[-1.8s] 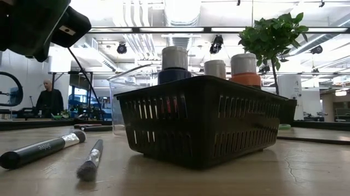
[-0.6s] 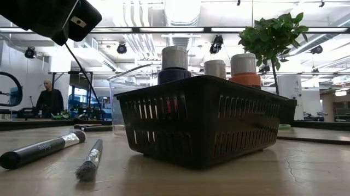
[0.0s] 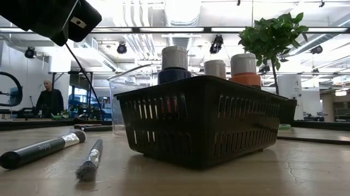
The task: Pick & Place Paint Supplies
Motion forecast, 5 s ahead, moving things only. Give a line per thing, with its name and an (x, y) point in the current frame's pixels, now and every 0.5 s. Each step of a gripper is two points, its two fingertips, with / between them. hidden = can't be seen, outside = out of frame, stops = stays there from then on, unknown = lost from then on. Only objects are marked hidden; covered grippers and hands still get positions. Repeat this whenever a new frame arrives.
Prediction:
green paint bottle with white cap: hidden hidden hidden (171, 2) (208, 5) (218, 8) (213, 8) (208, 9) (208, 11) (213, 16) (217, 20)
robot's left gripper: (61, 42)/(29, 28) (63, 47)/(23, 33) (74, 63)/(20, 53) (102, 21)/(85, 13) outside outside outside stops

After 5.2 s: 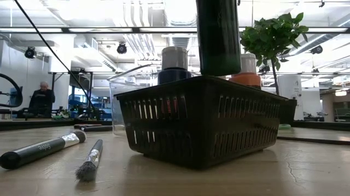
green paint bottle with white cap: (218, 22) (218, 33) (219, 45) (219, 57) (217, 75) (218, 88) (217, 95) stops
robot's left gripper: outside outside outside outside outside outside outside outside (103, 2)/outside (97, 26)/(93, 21) (97, 37)/(106, 33)
robot's right gripper: outside outside outside/(210, 14) (208, 19)/(211, 32) (204, 35)/(207, 45) (204, 47)/(207, 57) (205, 54)/(210, 69) (193, 13)/(200, 38) outside outside outside

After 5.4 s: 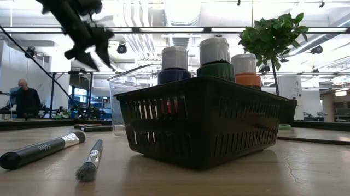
robot's left gripper: (100, 71)/(111, 67) (89, 103)/(99, 103) (79, 117)/(88, 120) (73, 118)/(82, 121) (70, 123)/(76, 125) (74, 123)/(80, 124) (77, 122)/(83, 123) (79, 126)/(85, 127) (78, 129)/(84, 130) (82, 129)/(82, 129) (88, 122)/(89, 122)

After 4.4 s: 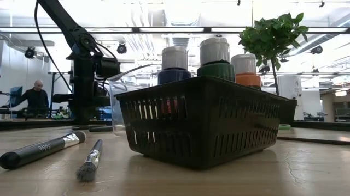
pink brush: (87, 127) (87, 123) (100, 103) hidden hidden hidden hidden hidden hidden hidden hidden
robot's left gripper: (82, 129)/(82, 129) (87, 125)/(88, 125) (97, 109)/(98, 109) (131, 78)/(131, 78) (169, 78)/(169, 78) (174, 86)/(175, 86) (165, 61)/(165, 61) outside outside outside outside
robot's right gripper: outside outside outside outside outside outside outside outside/(321, 4) outside outside outside

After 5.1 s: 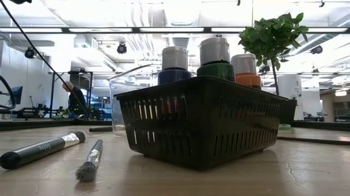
pink brush: hidden hidden hidden hidden hidden hidden (301, 9) (208, 26) (187, 49) hidden hidden
robot's right gripper: outside outside outside outside outside outside outside (193, 21)/(192, 22) (177, 49)/(177, 49) (173, 82)/(172, 81) (173, 98)/(173, 97)

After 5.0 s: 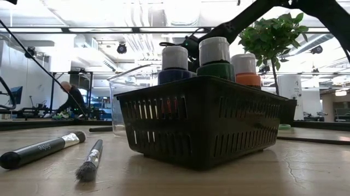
robot's right gripper: (173, 98)/(173, 97) (180, 89)/(179, 89) (225, 58)/(224, 61) (272, 84)/(268, 85) (274, 116)/(267, 115) (277, 123)/(272, 122) (270, 114)/(268, 114) (263, 114)/(262, 113) (266, 116)/(260, 114) (272, 134)/(264, 133) (270, 136)/(267, 135)

